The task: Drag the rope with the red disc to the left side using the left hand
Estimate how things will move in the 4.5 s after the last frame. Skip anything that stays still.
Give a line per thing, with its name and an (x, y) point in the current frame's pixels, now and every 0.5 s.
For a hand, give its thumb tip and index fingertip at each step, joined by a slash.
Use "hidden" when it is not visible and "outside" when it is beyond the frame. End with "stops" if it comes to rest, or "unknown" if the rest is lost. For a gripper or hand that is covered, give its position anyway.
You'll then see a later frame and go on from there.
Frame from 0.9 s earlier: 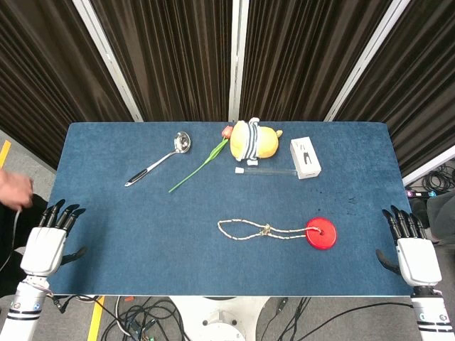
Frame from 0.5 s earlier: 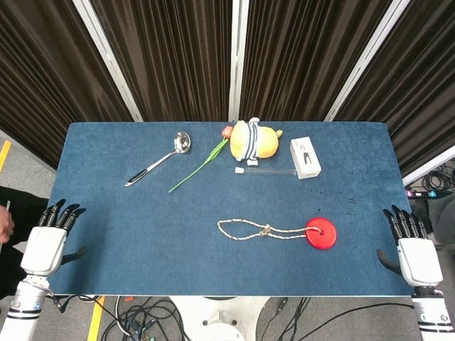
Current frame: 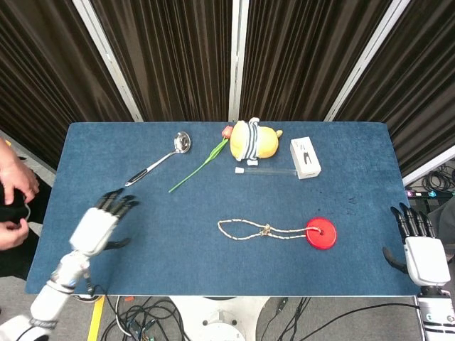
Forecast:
red disc with rope: (290, 232) (290, 232) (290, 232) (290, 232) (290, 232) (279, 232) (235, 226) (152, 215) (107, 209) (115, 208)
left robot hand: (130, 240)/(139, 202) (203, 238)/(223, 207) (220, 238)/(243, 209) (229, 237)/(249, 211) (226, 236)/(243, 217) (212, 234)/(221, 222) (168, 221)/(173, 212) (77, 205)/(84, 196) (38, 196)/(44, 189) (78, 199)/(85, 193)
right robot hand: (384, 248)/(392, 207) (389, 248)/(398, 207) (394, 247)/(404, 207) (397, 248)/(407, 208) (397, 248)/(408, 208) (395, 247)/(405, 208) (391, 247)/(400, 207) (388, 247)/(397, 207) stops
person's left hand: (9, 203)/(27, 202) (38, 168)/(47, 165) outside (32, 158)/(39, 159) (37, 169)/(46, 168) (24, 208)/(33, 206) (27, 198)/(34, 196) (31, 174)/(38, 173) outside (34, 171)/(39, 173)
person's right hand: (16, 225)/(23, 220) outside (2, 247)/(14, 247) (11, 240)/(20, 245) (7, 252)/(13, 260) outside outside outside outside (3, 263)/(9, 271)

